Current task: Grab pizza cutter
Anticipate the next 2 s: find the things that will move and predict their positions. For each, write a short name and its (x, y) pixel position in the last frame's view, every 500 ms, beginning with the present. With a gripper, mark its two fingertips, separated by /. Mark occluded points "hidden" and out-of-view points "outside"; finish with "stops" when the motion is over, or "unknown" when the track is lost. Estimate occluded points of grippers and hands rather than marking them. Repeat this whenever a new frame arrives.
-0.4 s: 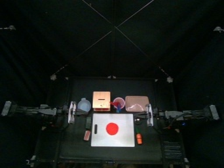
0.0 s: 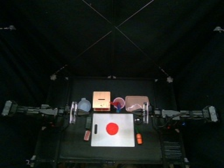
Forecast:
robot's left gripper: (88, 114)/(88, 114) (90, 112)/(90, 112) (90, 110)/(90, 110) stops
robot's right gripper: (132, 113)/(132, 112) (131, 109)/(131, 109) (131, 110)/(131, 110) (123, 115)/(126, 109) (115, 113)/(120, 106)

